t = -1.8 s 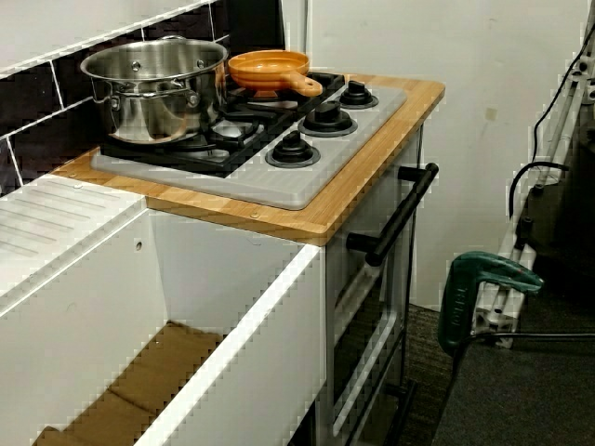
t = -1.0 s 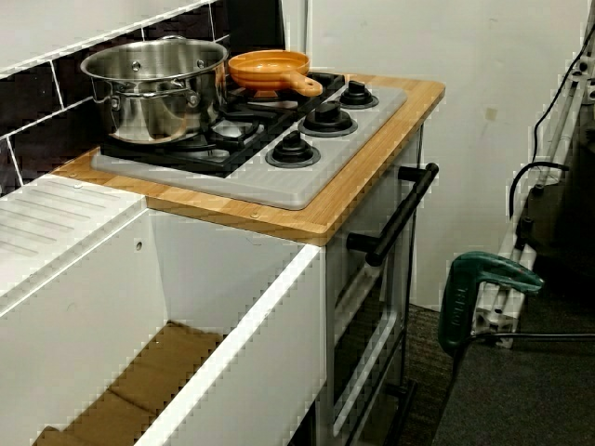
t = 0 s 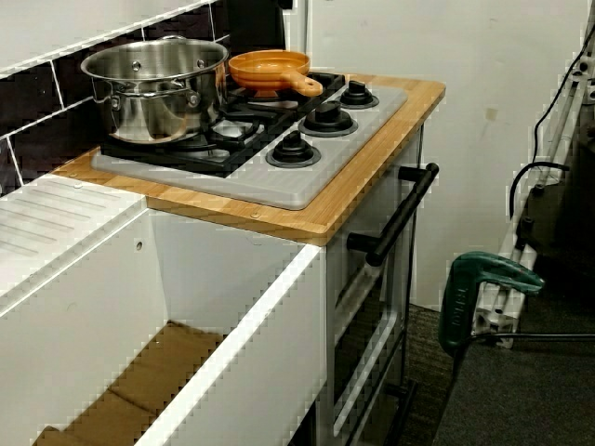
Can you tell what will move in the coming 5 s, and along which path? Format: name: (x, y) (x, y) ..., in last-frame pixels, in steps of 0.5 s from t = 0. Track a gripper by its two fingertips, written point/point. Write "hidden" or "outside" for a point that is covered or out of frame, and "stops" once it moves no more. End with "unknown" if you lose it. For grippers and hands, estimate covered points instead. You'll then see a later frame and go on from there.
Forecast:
black robot gripper: (247, 14)/(286, 8) (262, 20)/(301, 13) (276, 26)/(315, 18) (283, 40)/(320, 33) (284, 61)/(320, 56) (291, 66)/(317, 66) (295, 67)/(313, 69) outside outside outside outside

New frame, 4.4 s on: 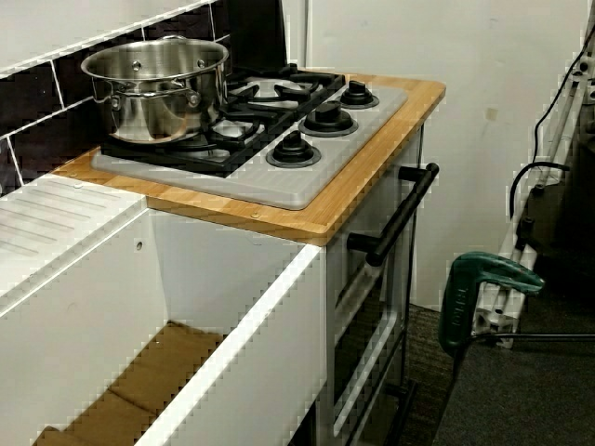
orange toy frying pan: hidden hidden hidden hidden hidden hidden hidden (294, 23) (293, 37) (291, 51) (289, 62)
black robot gripper: outside outside outside outside outside outside outside (319, 17)/(337, 21) (321, 30)/(337, 35) (314, 42)/(336, 44) (302, 49)/(334, 47)

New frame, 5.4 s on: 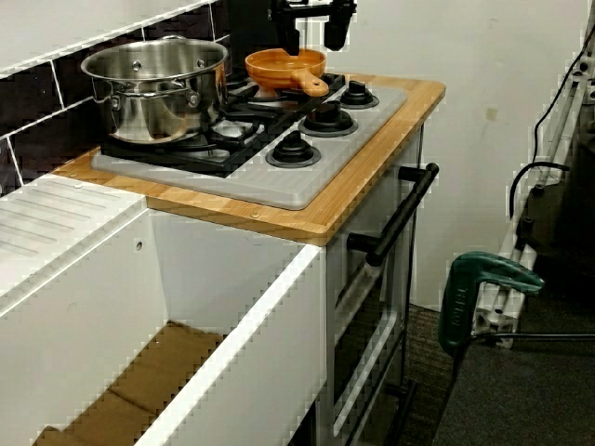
orange toy frying pan: (286, 72) (286, 72) (286, 72) (286, 72) (286, 72) (291, 69) (295, 66) (298, 64) hidden hidden hidden
black robot gripper: (293, 55)/(333, 50) (268, 50)/(309, 44) (252, 50)/(291, 44) (249, 59)/(282, 51) (244, 79)/(278, 69) (250, 78)/(278, 66) (256, 76)/(277, 63) (260, 75)/(277, 61) outside outside outside

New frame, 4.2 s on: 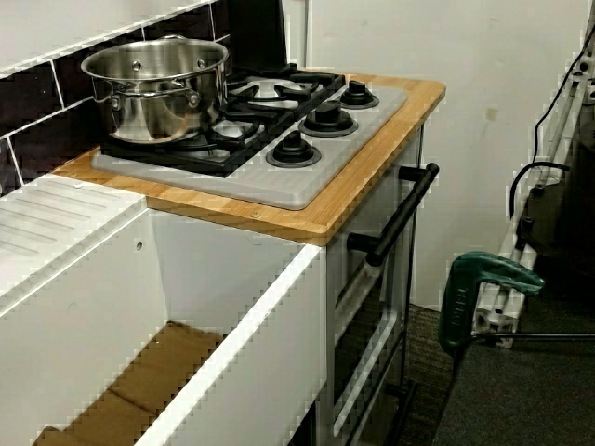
orange toy frying pan: hidden hidden hidden (256, 3) (262, 2) (271, 0) (279, 16) (287, 35) (291, 52) (296, 69) (296, 72)
black robot gripper: outside outside outside outside outside outside outside (252, 36)/(268, 24) (253, 52)/(271, 42) (254, 67)/(274, 60) (257, 56)/(287, 50)

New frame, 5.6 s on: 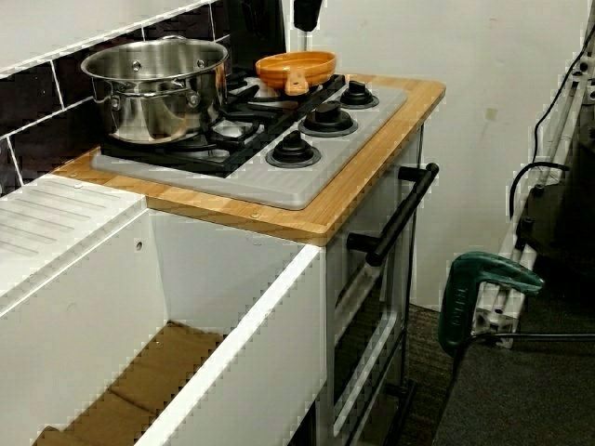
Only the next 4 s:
orange toy frying pan: (296, 72) (296, 72) (296, 72) (296, 73) (296, 73) (290, 75) (288, 53) (282, 6) (259, 0)
black robot gripper: (260, 35)/(304, 31) (266, 53)/(311, 49) (271, 71)/(318, 67) (275, 84)/(321, 81) (277, 94)/(322, 92) (289, 96)/(324, 92) (297, 73)/(328, 66) (297, 20)/(327, 11) (283, 4)/(311, 0)

